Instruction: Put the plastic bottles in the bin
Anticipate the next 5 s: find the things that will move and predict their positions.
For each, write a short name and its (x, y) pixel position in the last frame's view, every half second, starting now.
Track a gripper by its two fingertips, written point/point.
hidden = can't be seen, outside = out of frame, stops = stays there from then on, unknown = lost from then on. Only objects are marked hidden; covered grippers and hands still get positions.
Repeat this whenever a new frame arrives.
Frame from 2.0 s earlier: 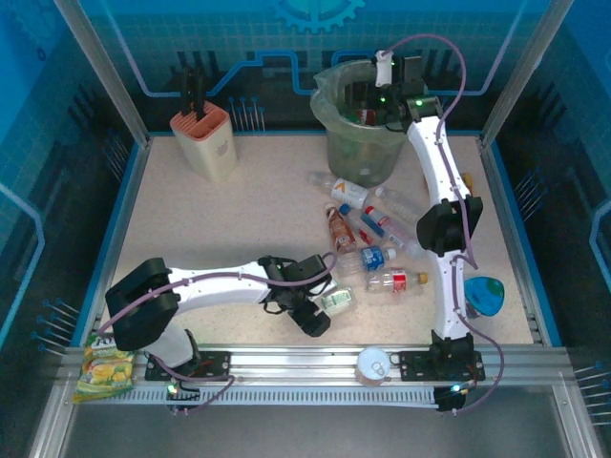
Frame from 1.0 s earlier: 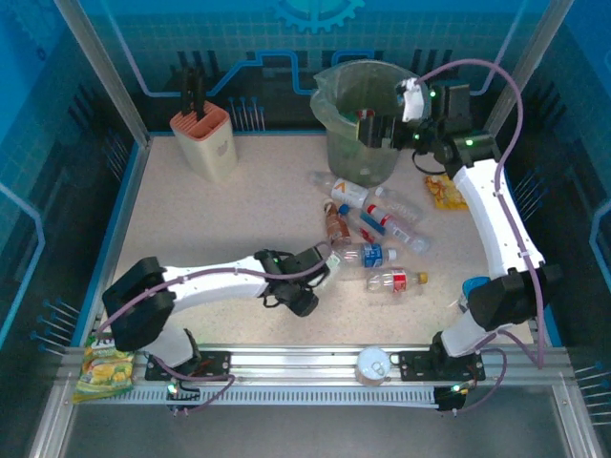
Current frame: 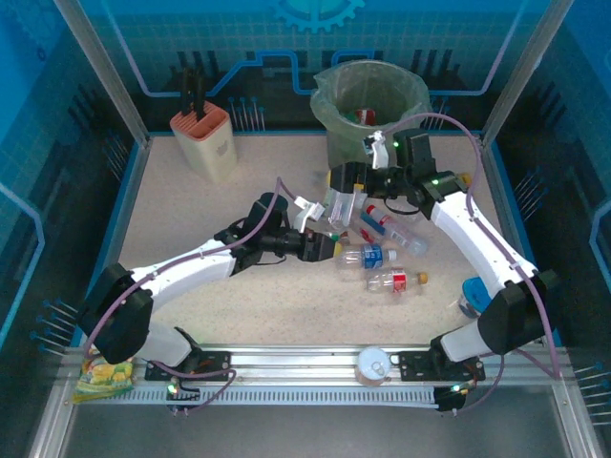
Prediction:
clear bottle with green and white label: (339, 210) (337, 208) (337, 187) (356, 120) (372, 95) (374, 110) stops
robot's left gripper: (333, 246)/(340, 249) (330, 241)/(338, 244) (318, 224)/(340, 233) (305, 226)/(329, 233) (298, 244)/(323, 245) (299, 252)/(325, 250) (309, 243)/(336, 239) (310, 240)/(337, 235) (316, 239)/(343, 232) (320, 244)/(346, 235) (327, 243)/(343, 237)
robot's right gripper: (329, 180)/(351, 184) (330, 181)/(345, 185) (329, 159)/(344, 162) (361, 69)/(381, 68) (366, 55)/(388, 51) (367, 94)/(387, 91) (362, 104)/(385, 101) (362, 89)/(391, 86) (374, 113)/(409, 112) (368, 180)/(396, 187) (347, 194)/(375, 200)

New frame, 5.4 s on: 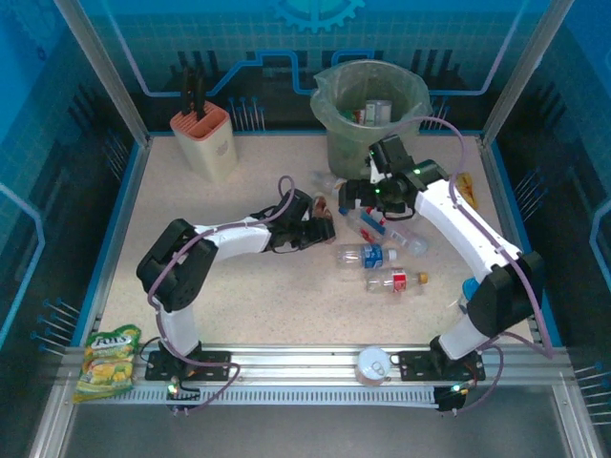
clear bottle with green and white label: (377, 114) (383, 116) (389, 118) (390, 119) (390, 119) (390, 119) (390, 119) (390, 119) hidden (390, 119) (390, 119)
brown coffee bottle: (324, 219) (322, 217) (320, 214) (321, 215) (324, 215) (332, 191) (366, 103) (381, 91) (383, 104) (378, 115) (379, 115)
robot's left gripper: (318, 239)/(331, 234) (305, 238)/(317, 233) (306, 232)/(316, 232) (311, 237)/(320, 238) (313, 238)/(321, 239) (296, 236)/(318, 240) (278, 243)/(305, 240) (275, 247)/(302, 240) (276, 246)/(302, 236) (285, 240)/(313, 236) (325, 233)/(342, 248)
robot's right gripper: (346, 202)/(380, 204) (332, 206)/(361, 212) (315, 207)/(338, 218) (315, 201)/(331, 210) (319, 197)/(327, 202) (322, 174)/(331, 177) (362, 71)/(375, 68) (379, 70)/(391, 68) (375, 89)/(388, 87) (367, 91)/(401, 85) (371, 138)/(401, 140)

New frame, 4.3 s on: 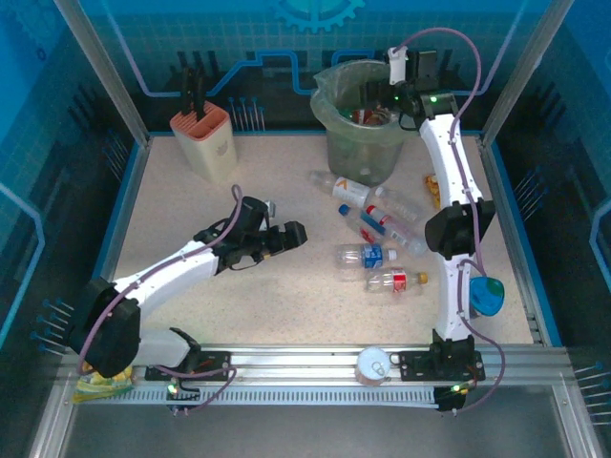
blue-label bottle with white cap: (365, 257) (365, 257) (365, 257) (365, 257) (364, 257) (343, 237) (312, 217) (309, 209) (312, 205) (316, 184) (360, 105)
robot's left gripper: (277, 247)/(303, 237) (312, 228)/(335, 238) (339, 238)/(353, 257) (341, 251)/(354, 270) (345, 257)/(353, 270) (332, 245)/(342, 257) (294, 230)/(308, 232) (299, 224)/(311, 224) (305, 224)/(316, 224) (302, 223)/(324, 223) (290, 233)/(312, 223)
robot's right gripper: (365, 92)/(397, 86) (374, 108)/(408, 104) (365, 166)/(391, 175) (377, 160)/(400, 170) (384, 160)/(407, 173) (388, 162)/(410, 176) (329, 173)/(349, 184) (307, 185)/(324, 196) (308, 186)/(321, 195) (309, 168)/(323, 174) (348, 78)/(370, 75)

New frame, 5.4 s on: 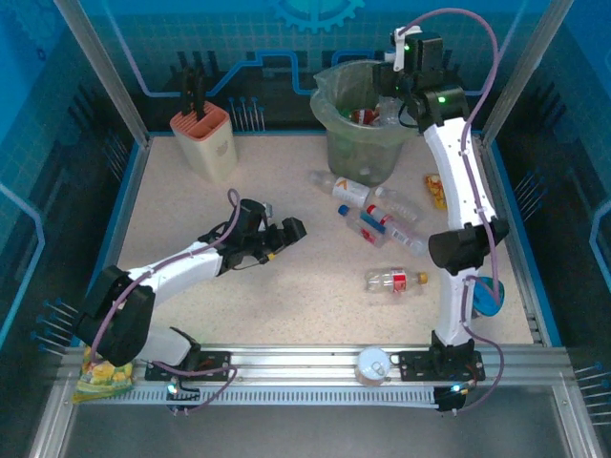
blue-label bottle with white cap: (389, 94) (398, 90) (374, 92) (353, 94) (345, 95) stops
clear bottle with red cap: (399, 231) (399, 231) (399, 231) (399, 231) (399, 231) (399, 230) (398, 229) (398, 214) (399, 178) (400, 143) (399, 109)
robot's right gripper: (380, 72)/(402, 70) (393, 64)/(414, 64) (377, 83)/(409, 82) (375, 77)/(412, 72) (387, 119)/(426, 111) (401, 226)/(437, 228) (392, 232)/(421, 229) (389, 236)/(407, 235) (386, 235)/(402, 233) (385, 188)/(403, 185) (393, 104)/(409, 104)

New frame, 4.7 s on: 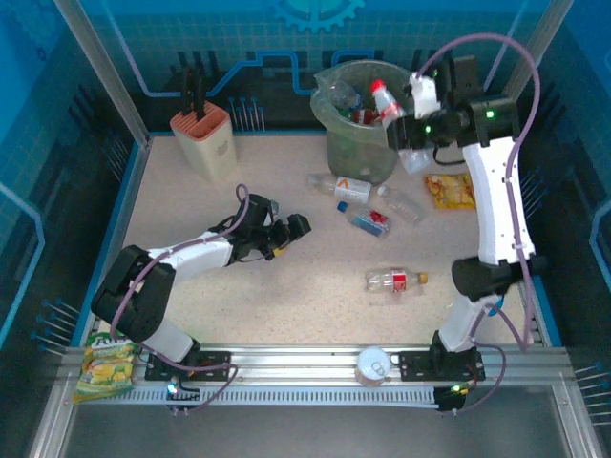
clear bottle with red cap: (400, 129) (398, 91) (396, 58) (386, 88) (369, 103) stops
robot's right gripper: (391, 139)/(409, 136) (386, 92)/(401, 93) (387, 65)/(402, 66) (378, 84)/(404, 84) (368, 84)/(401, 80) (389, 95)/(427, 95) (415, 179)/(449, 186) (397, 201)/(426, 202) (391, 201)/(414, 203) (394, 202)/(411, 204) (398, 193)/(422, 195)

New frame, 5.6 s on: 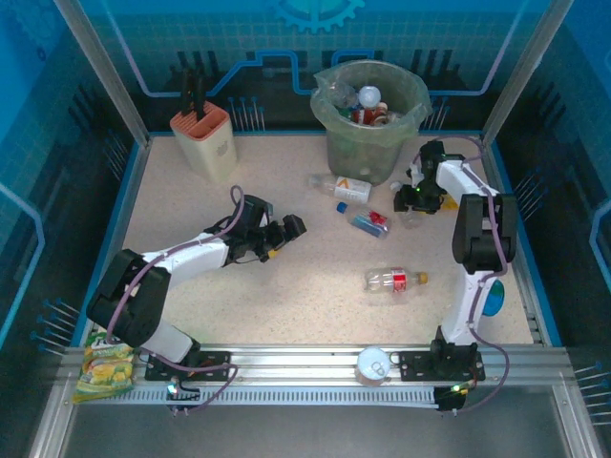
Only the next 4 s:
unlabelled clear bottle with white cap: (406, 205) (405, 159) (405, 112) (396, 93) (383, 108) stops
robot's right gripper: (399, 211)/(416, 213) (421, 178)/(438, 181) (411, 85)/(428, 90) (383, 89)/(405, 99) (374, 93)/(399, 101) (395, 130)/(430, 137) (419, 230)/(455, 248) (398, 263)/(419, 292) (389, 257)/(402, 279)

